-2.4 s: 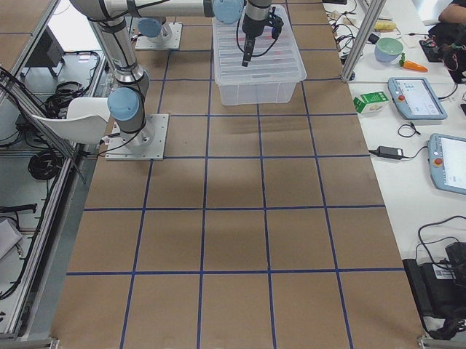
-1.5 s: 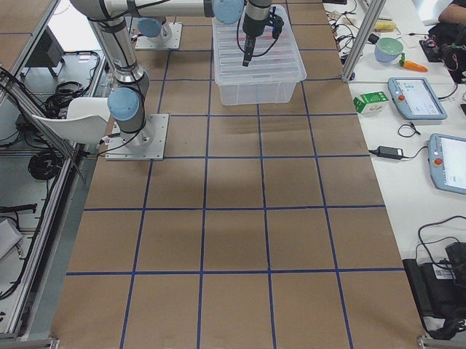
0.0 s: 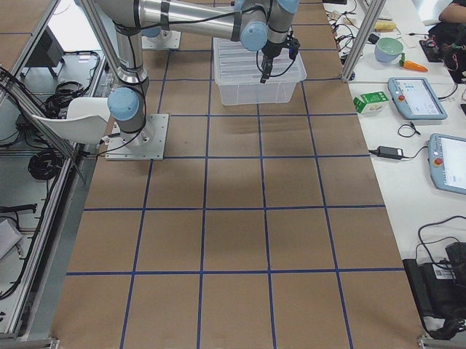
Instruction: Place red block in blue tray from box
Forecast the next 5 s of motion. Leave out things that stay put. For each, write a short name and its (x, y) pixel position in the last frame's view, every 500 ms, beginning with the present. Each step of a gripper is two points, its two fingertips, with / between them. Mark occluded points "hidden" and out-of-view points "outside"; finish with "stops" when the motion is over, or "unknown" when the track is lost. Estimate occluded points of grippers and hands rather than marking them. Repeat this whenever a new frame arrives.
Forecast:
clear plastic box lid: (255, 42) (255, 42) (255, 42) (255, 44) (256, 47) (257, 51) (257, 56) (258, 60) (258, 65) (258, 68) (258, 69)
robot's right gripper: (263, 67)/(262, 82) (266, 74)/(265, 88) (267, 79)/(267, 93) (267, 82)/(267, 96) (268, 85)/(269, 99) (270, 90)/(271, 105) (271, 95)/(272, 110) (272, 102)/(273, 117) (272, 108)/(274, 123) (272, 109)/(274, 125) (272, 112)/(275, 128)

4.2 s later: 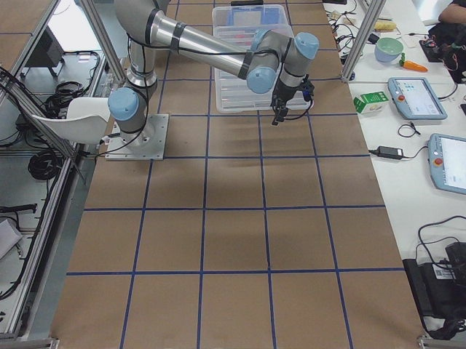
robot's left gripper: outside outside outside outside/(244, 1) (247, 9)/(246, 17) (245, 22)/(243, 31) (245, 26)/(244, 35) (247, 30)/(245, 38) (249, 34)/(247, 42) (249, 37)/(248, 45) (250, 39)/(249, 42)
robot's right gripper: (272, 108)/(274, 124) (272, 110)/(275, 126) (272, 113)/(274, 129) (273, 109)/(276, 125) (270, 90)/(271, 107) (264, 71)/(263, 86) (259, 60)/(258, 74) (256, 57)/(256, 72) stops

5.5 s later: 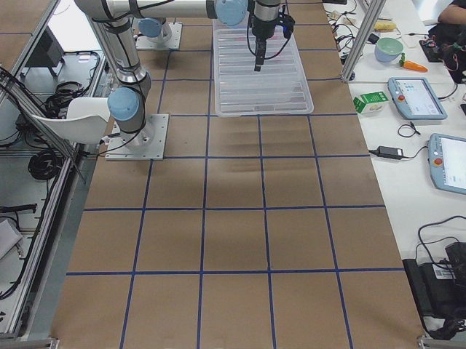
robot's left gripper: (253, 29)/(252, 32) (254, 7)/(254, 10) outside outside (251, 5)/(251, 8) (251, 10)/(250, 13) outside/(255, 2) outside outside outside outside
robot's right gripper: (258, 56)/(257, 70) (258, 56)/(257, 71) (257, 56)/(256, 71) (258, 57)/(257, 71) (261, 69)/(259, 84) (264, 80)/(260, 96) (270, 94)/(269, 111) (275, 110)/(276, 128) (275, 117)/(276, 135) (272, 119)/(273, 137) (269, 118)/(270, 136)

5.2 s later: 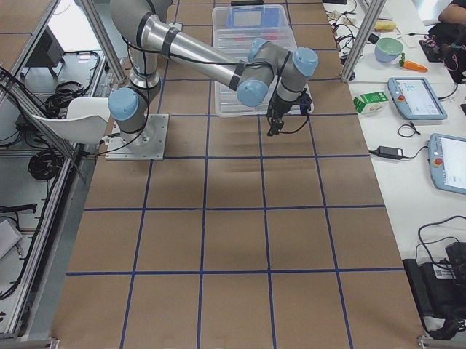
clear plastic box lid: (258, 71) (257, 68) (257, 63) (257, 56) (256, 49) (256, 46) (255, 43) stops
robot's right gripper: (268, 117)/(269, 135) (267, 115)/(267, 133) (266, 110)/(266, 127) (267, 101)/(266, 116) (266, 91)/(265, 106) (266, 87)/(264, 101) (265, 85)/(264, 99) (267, 83)/(265, 97) (273, 68)/(272, 83) (260, 50)/(260, 64) (258, 49)/(257, 64)

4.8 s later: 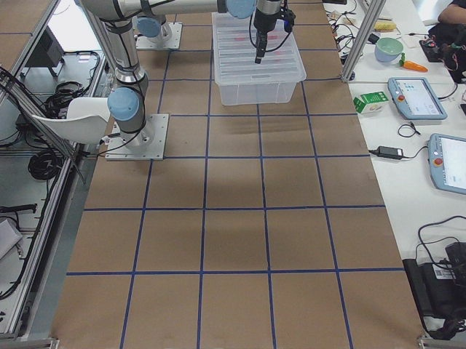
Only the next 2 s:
robot's right gripper: (258, 48)/(257, 63) (255, 51)/(255, 66) (248, 51)/(248, 65) stops

